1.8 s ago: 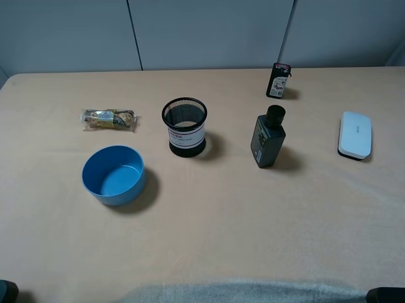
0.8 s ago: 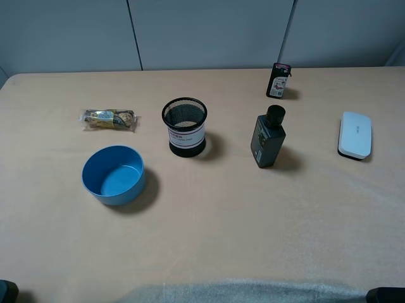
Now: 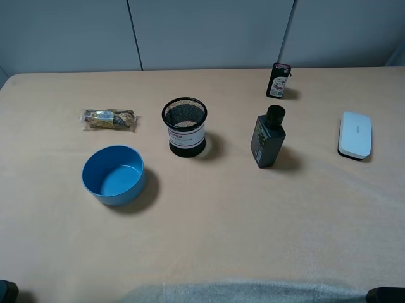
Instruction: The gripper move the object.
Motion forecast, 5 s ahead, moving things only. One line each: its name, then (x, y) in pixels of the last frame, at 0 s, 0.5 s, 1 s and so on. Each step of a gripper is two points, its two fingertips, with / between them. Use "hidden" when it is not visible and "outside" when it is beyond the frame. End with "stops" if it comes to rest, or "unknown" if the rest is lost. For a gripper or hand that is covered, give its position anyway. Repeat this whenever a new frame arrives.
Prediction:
black robot gripper: outside outside (20, 124)/(15, 126) (73, 159)/(51, 155) (95, 169)/(68, 159) (113, 174)/(82, 159) (116, 175)/(85, 160) (113, 175)/(88, 163) (106, 173)/(92, 165) (102, 171)/(94, 167) (94, 171)/(89, 168)

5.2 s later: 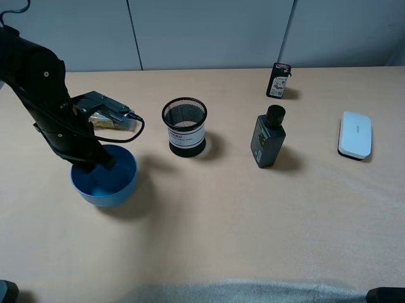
blue bowl: (104, 175) (73, 149) (51, 100) (38, 61) (44, 53) (66, 61) (79, 73) (90, 86) (92, 88) stops
black robot gripper: (89, 172)/(84, 169) (57, 149)/(51, 147) (34, 107)/(27, 106) (19, 70)/(13, 70) (24, 63)/(19, 63) (48, 69)/(43, 70) (61, 80)/(56, 81) (73, 94)/(69, 95) (76, 96)/(71, 97) (78, 96)/(70, 97) (84, 96)/(63, 98)

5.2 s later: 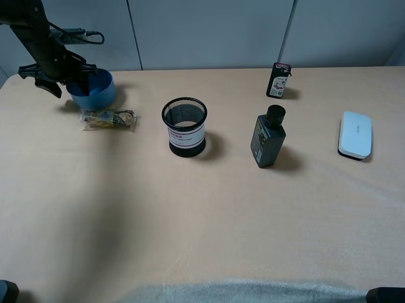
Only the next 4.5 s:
black robot gripper: (87, 95)/(60, 98) (80, 81)/(50, 84) (50, 53)/(20, 56) outside outside outside outside outside outside outside

